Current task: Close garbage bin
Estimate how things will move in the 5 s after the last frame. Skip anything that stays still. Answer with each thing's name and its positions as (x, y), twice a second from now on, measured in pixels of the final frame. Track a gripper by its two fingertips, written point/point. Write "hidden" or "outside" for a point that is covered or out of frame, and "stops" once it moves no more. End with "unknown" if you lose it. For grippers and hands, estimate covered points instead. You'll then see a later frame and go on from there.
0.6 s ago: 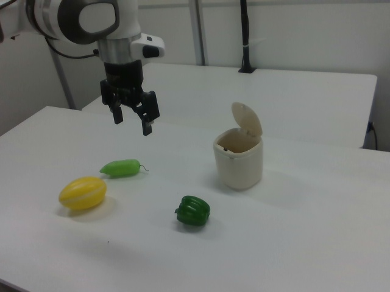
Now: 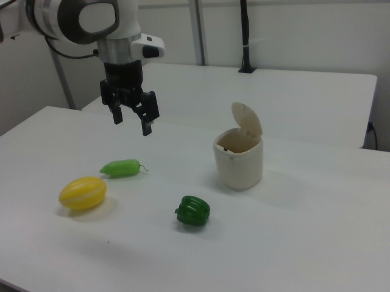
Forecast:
gripper: (147, 133)/(121, 123) (147, 137)/(120, 127) (146, 137)/(120, 127) (143, 139)/(122, 129) (140, 128)/(140, 128) (172, 106)/(172, 106) (196, 75)/(195, 75) (213, 56)/(213, 56) (233, 65)/(233, 65) (242, 85)/(242, 85) (248, 96)/(248, 96)

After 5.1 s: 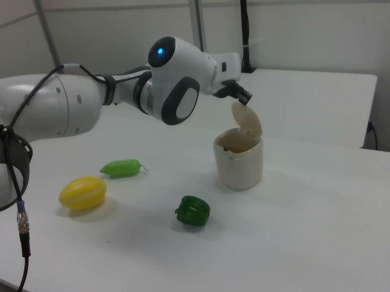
gripper: (249, 97)/(249, 97) (250, 103)/(250, 103) (243, 120)/(243, 120) (231, 137)/(231, 137) (228, 140)/(228, 140) (229, 140)/(228, 139) (214, 126)/(214, 126) (169, 127)/(169, 127) (136, 133)/(135, 133) (127, 139)/(117, 133) (136, 138)/(113, 124)

